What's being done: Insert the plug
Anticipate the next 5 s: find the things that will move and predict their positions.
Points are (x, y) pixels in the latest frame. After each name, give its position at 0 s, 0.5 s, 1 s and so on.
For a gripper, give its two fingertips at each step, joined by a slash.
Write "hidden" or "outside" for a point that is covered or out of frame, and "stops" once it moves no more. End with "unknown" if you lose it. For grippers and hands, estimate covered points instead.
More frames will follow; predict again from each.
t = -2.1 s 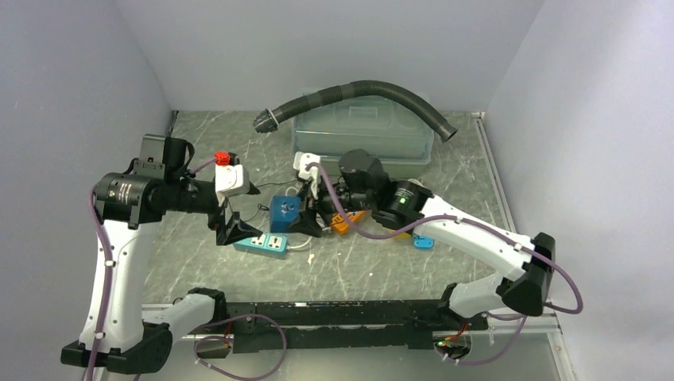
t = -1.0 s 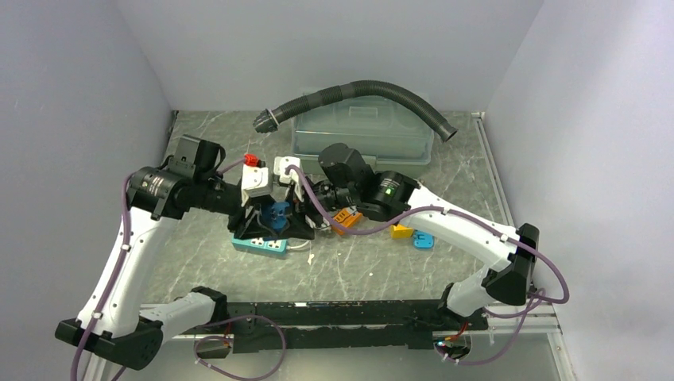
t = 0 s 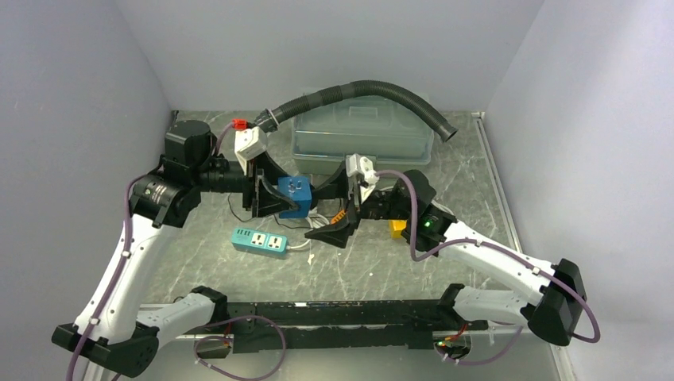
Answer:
blue cube plug adapter: (295, 197) (294, 197) (294, 197) (299, 199) (302, 201) (299, 203) (295, 206) (289, 208) (278, 210) (281, 205) (283, 190)
robot's left gripper: (296, 185)/(299, 206) (298, 186)/(297, 209) (297, 183)/(296, 207) (297, 183)/(296, 207) (300, 190)/(298, 214) (293, 186)/(292, 224) (270, 190)/(267, 229) (284, 188)/(274, 220) (284, 190)/(274, 219) (284, 196)/(276, 217) (286, 178)/(286, 198)
robot's right gripper: (305, 233)/(305, 196) (302, 219)/(304, 184) (296, 216)/(297, 183) (295, 214)/(294, 193) (307, 216)/(309, 195) (307, 200)/(312, 179) (302, 215)/(304, 197) (298, 218)/(300, 200) (284, 218)/(286, 202) (283, 218)/(286, 201) (292, 199)/(301, 174)

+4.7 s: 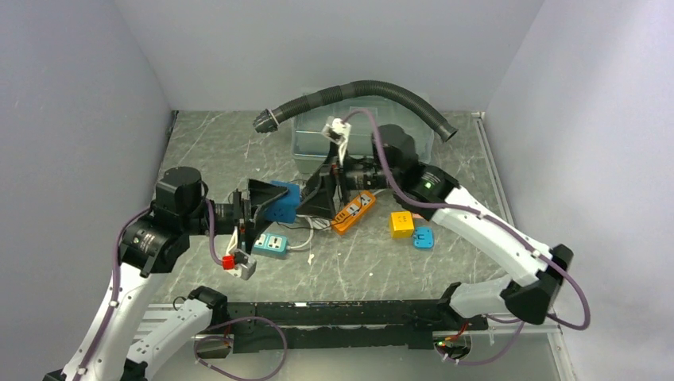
blue cube plug adapter: (282, 202) (283, 188) (281, 183) (314, 177) (343, 192) (338, 209) (325, 225) (317, 244) (314, 245) (306, 243) (302, 245)
teal power strip: (259, 243) (259, 243) (259, 243) (259, 243) (259, 243) (259, 243) (261, 246) (269, 254) (278, 262) (283, 265) (285, 267)
robot's left gripper: (287, 191)/(283, 211) (284, 172)/(286, 193) (283, 169)/(287, 191) (277, 172)/(277, 209) (240, 208)/(247, 227) (220, 224)/(226, 233) (225, 227)/(230, 236) (238, 246)/(240, 257) (251, 260)/(251, 270) (257, 249)/(260, 268) (244, 222)/(257, 247)
robot's right gripper: (295, 210)/(305, 185) (287, 197)/(293, 172) (275, 198)/(276, 180) (306, 184)/(320, 173) (345, 203)/(363, 197) (337, 213)/(355, 207) (320, 239)/(338, 231) (315, 254)/(332, 245) (321, 246)/(337, 238) (317, 242)/(333, 233) (306, 255)/(325, 246)

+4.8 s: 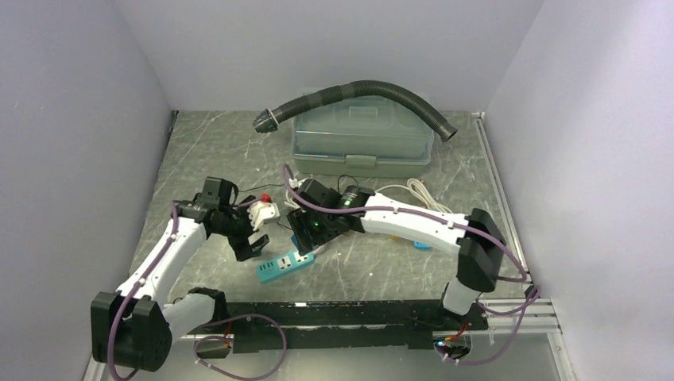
blue cube plug adapter: (302, 242) (303, 248) (303, 254) (302, 255) (301, 257) (302, 255) (302, 253) (304, 252) (306, 244) (306, 256) (306, 256)
robot's left gripper: (253, 227)/(261, 254) (234, 217)/(251, 236) (232, 211)/(250, 229) (232, 210)/(250, 227) (231, 208)/(250, 226) (231, 207)/(250, 225) (231, 207)/(250, 225) (231, 205)/(250, 223) (240, 204)/(256, 224) (239, 211)/(254, 230) (235, 208)/(251, 227)
robot's right gripper: (303, 248)/(321, 239) (303, 256)/(322, 246) (298, 260)/(317, 250) (296, 264)/(315, 254) (295, 263)/(315, 254) (298, 260)/(317, 252) (297, 261)/(317, 253) (297, 257)/(317, 248) (299, 253)/(320, 245) (299, 262)/(319, 253) (300, 263)/(320, 255)

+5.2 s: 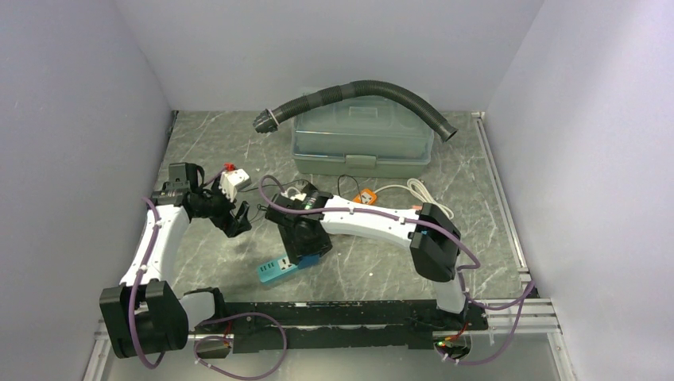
blue cube plug adapter: (306, 256) (305, 255) (305, 256) (304, 257) (304, 257) (300, 255) (291, 251) stops
teal power strip: (285, 267) (286, 268) (286, 268) (286, 268) (286, 268) (282, 267) (275, 264) stops
robot's left gripper: (235, 208)/(251, 227) (236, 208)/(251, 227) (236, 208)/(251, 227) (235, 206)/(250, 225) (234, 204)/(250, 223) (232, 200)/(249, 220) (224, 193)/(243, 214) (210, 164)/(232, 187) (279, 180)/(287, 205) (315, 199)/(320, 223) (338, 208)/(343, 231)
robot's right gripper: (299, 261)/(319, 254) (296, 260)/(317, 253) (296, 260)/(316, 253) (298, 263)/(318, 256) (299, 265)/(318, 257) (291, 267)/(319, 255) (267, 252)/(296, 240) (281, 218)/(312, 209) (366, 198)/(385, 197) (381, 175)/(390, 177) (399, 174)/(406, 177)

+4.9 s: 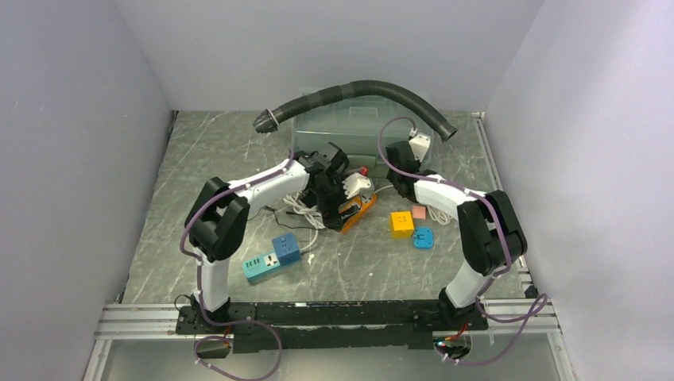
orange power strip: (356, 213) (355, 220) (354, 227) (353, 233) stops
yellow cube plug adapter: (401, 224) (401, 229) (401, 233) (400, 238) (384, 233) (367, 227) (353, 225) (344, 231) (340, 228) (342, 212) (344, 195)
robot's left gripper: (335, 207)/(341, 231) (344, 208)/(350, 232) (348, 214)/(350, 227) (343, 229)/(344, 242) (344, 229)/(345, 255) (332, 203)/(333, 233) (343, 198)/(331, 232) (350, 207)/(334, 239) (341, 212)/(331, 234) (342, 190)/(339, 214) (337, 180)/(339, 204)
robot's right gripper: (396, 172)/(404, 175) (398, 203)/(411, 210) (394, 209)/(420, 221) (387, 227)/(412, 235) (393, 227)/(414, 233) (367, 218)/(386, 218) (343, 216)/(354, 213) (332, 226)/(338, 222) (329, 223)/(333, 218) (338, 207)/(348, 199) (338, 201)/(344, 197)

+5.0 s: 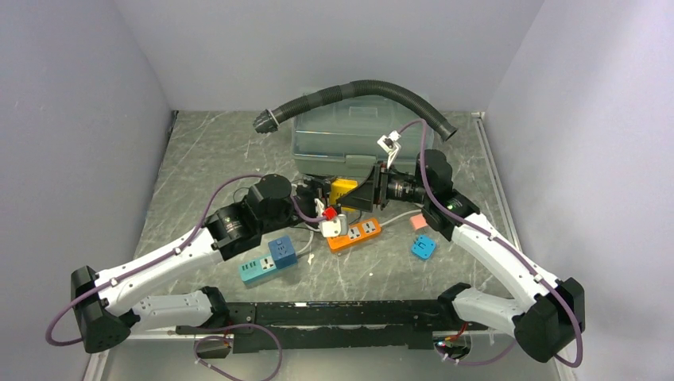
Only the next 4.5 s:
yellow cube plug adapter: (344, 194) (357, 200) (378, 212) (376, 219) (376, 220) (376, 221) (377, 224) (377, 226) stops
robot's left gripper: (337, 179)/(339, 204) (304, 157)/(317, 189) (261, 184)/(280, 211) (225, 197)/(250, 213) (221, 204)/(247, 219) stops
robot's right gripper: (338, 201)/(344, 197) (353, 187)/(368, 185) (373, 216)/(393, 212) (370, 224)/(390, 216) (367, 225)/(386, 216) (368, 230)/(386, 221) (370, 232)/(388, 222) (370, 232)/(388, 222) (369, 234)/(387, 225) (370, 240)/(387, 230)

